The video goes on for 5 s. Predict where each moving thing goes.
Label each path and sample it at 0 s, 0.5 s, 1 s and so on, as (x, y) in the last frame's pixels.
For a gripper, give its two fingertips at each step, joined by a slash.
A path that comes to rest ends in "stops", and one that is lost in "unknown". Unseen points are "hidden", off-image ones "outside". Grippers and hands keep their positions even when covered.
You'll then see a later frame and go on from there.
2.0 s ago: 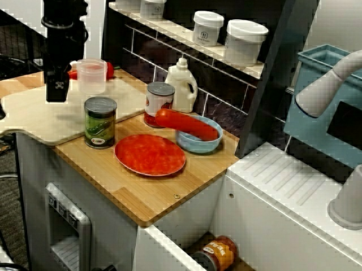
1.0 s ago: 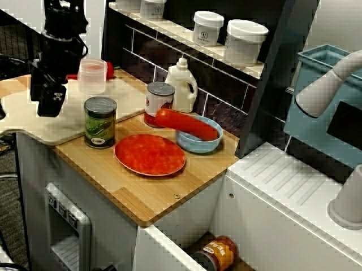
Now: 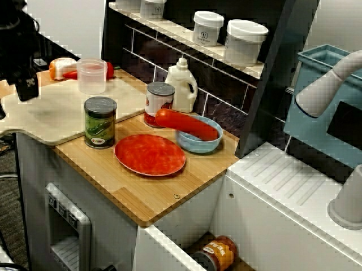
black gripper: (29, 99)/(12, 84) (49, 111)/(31, 97) (60, 119)/(41, 105) (62, 122)/(42, 109) (66, 122)/(46, 108) (70, 116)/(49, 103) (72, 115)/(51, 102) (74, 110)/(53, 97) (81, 97)/(61, 85) (79, 101)/(59, 88) (54, 109)/(37, 95)

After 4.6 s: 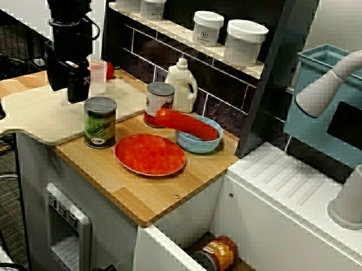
black gripper: (78, 102)/(59, 89) (50, 113)/(33, 98) (33, 131)/(14, 113) (33, 146)/(14, 126) (45, 155)/(29, 134) (53, 148)/(46, 135) (57, 143)/(51, 134) (60, 139)/(56, 132) (68, 138)/(64, 133) (78, 139)/(73, 134) (86, 140)/(82, 135)

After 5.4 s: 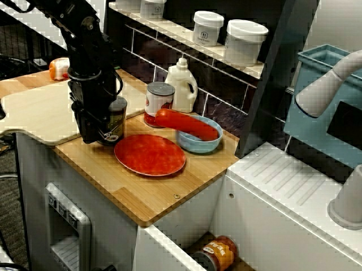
green can: (111, 120) (117, 118) (122, 116) (127, 115) (132, 113) (135, 111) stops
black gripper: (93, 142)/(89, 137) (100, 139)/(96, 135) (106, 139)/(102, 134) (112, 138)/(108, 133) (117, 137)/(113, 132) (120, 136)/(115, 132) (121, 135)/(115, 129) (113, 139)/(96, 122) (107, 137)/(89, 120) (104, 138)/(86, 120) (103, 140)/(85, 123)

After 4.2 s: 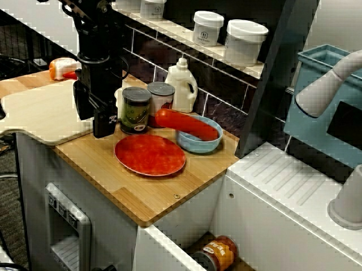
black gripper: (105, 136)/(87, 119) (104, 139)/(86, 121) (105, 141)/(87, 123) (110, 142)/(91, 123) (115, 146)/(96, 126) (121, 151)/(102, 131) (121, 150)/(102, 130) (126, 145)/(107, 126) (130, 141)/(113, 122) (137, 139)/(120, 120) (144, 139)/(127, 120)

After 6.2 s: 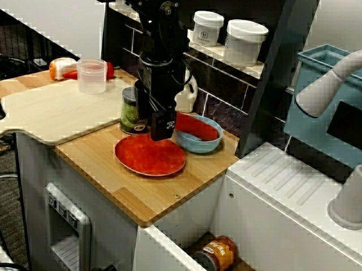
red sausage: (187, 124) (187, 124) (187, 124) (187, 124) (187, 123) (186, 123) (179, 120) (170, 109) (161, 98) (138, 74) (114, 54)
black gripper: (162, 139)/(145, 119) (167, 141)/(153, 122) (170, 142)/(155, 123) (173, 140)/(160, 123) (176, 136)/(166, 121) (176, 134)/(169, 120) (168, 131)/(161, 118) (158, 120)/(151, 107) (149, 108)/(142, 96) (124, 85)/(119, 73) (98, 63)/(95, 53)

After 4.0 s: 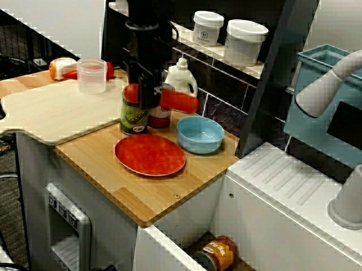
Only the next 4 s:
red sausage: (161, 98) (138, 74) (114, 54) (102, 50) (92, 48) (84, 48) (80, 58) (76, 71) (74, 77)
black gripper: (149, 108)/(142, 96) (124, 85)/(119, 73) (98, 63)/(95, 53) (85, 58)/(83, 48) (75, 57)/(74, 47) (67, 58)/(66, 47) (63, 66)/(62, 56) (59, 80)/(58, 69) (58, 86)/(58, 75)

